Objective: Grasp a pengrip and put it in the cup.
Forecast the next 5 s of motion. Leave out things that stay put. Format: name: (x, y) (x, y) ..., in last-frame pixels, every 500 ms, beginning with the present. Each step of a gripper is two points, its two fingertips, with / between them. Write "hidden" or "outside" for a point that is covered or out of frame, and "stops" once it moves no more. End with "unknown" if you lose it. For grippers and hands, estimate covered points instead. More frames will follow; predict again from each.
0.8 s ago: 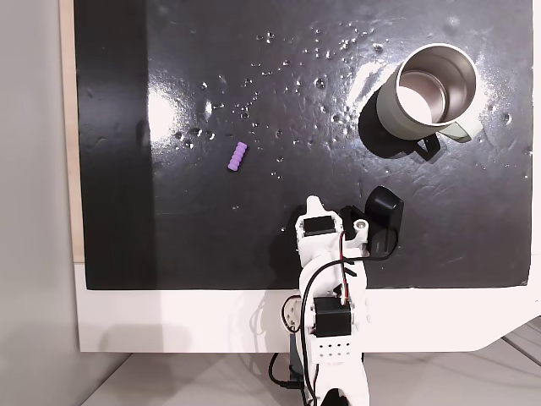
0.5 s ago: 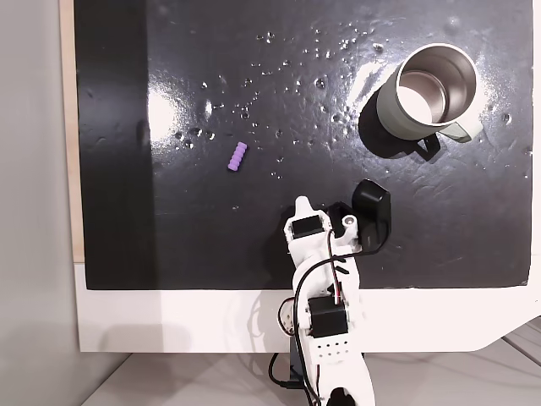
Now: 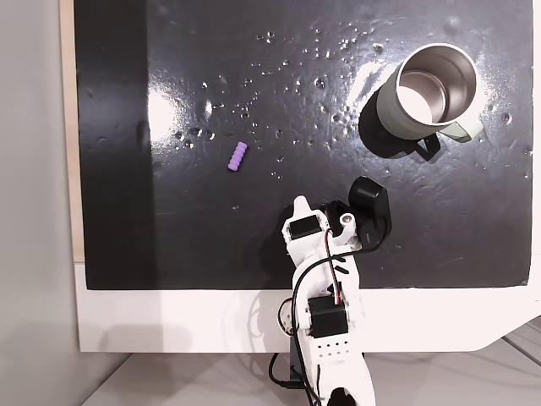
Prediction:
purple pen grip: (238, 156) (238, 156) (238, 156) hidden hidden hidden hidden hidden hidden (459, 88) (430, 92)
gripper: (309, 197)/(309, 197) (290, 176)/(290, 176) (262, 156)/(258, 151) (246, 165)/(232, 155) (246, 155)/(228, 144) (248, 154)/(234, 146) (249, 153)/(248, 153) (314, 125)/(313, 125) (411, 97)/(411, 97) (457, 81)/(457, 81) (460, 82)/(450, 56)

